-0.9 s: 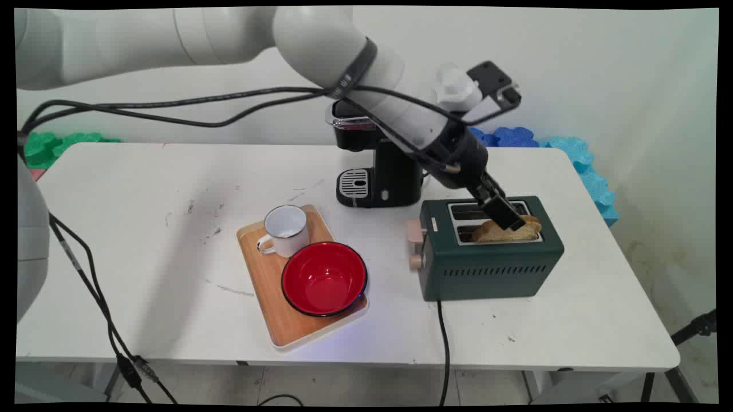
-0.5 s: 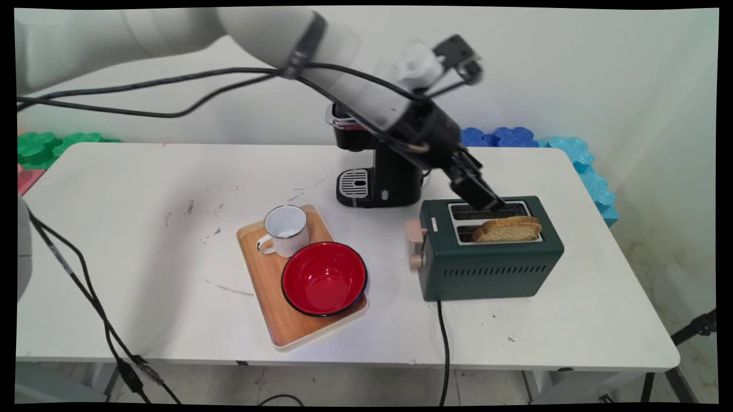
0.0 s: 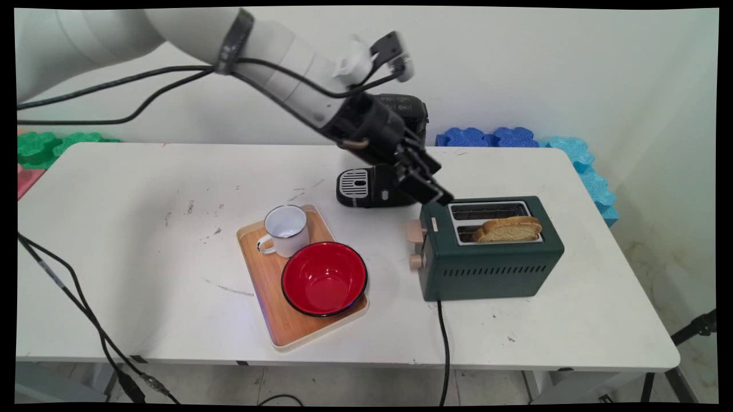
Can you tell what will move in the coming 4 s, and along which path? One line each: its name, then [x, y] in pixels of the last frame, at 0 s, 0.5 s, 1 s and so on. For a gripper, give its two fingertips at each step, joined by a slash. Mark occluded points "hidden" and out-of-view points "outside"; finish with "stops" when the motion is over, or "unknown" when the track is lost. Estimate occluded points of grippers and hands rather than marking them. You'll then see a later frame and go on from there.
beige toaster lever: [415, 231] [415, 231] [415, 231] [415, 231] [415, 233] [415, 237] [414, 243] [414, 247] [413, 250]
robot gripper: [444, 204]/[451, 198] [418, 207]/[423, 201] [408, 220]/[414, 214] [408, 229]/[414, 223] [413, 232]/[419, 226] [416, 236]/[421, 230] [415, 241]/[421, 236] [414, 245]/[419, 239] [412, 247]/[418, 241]

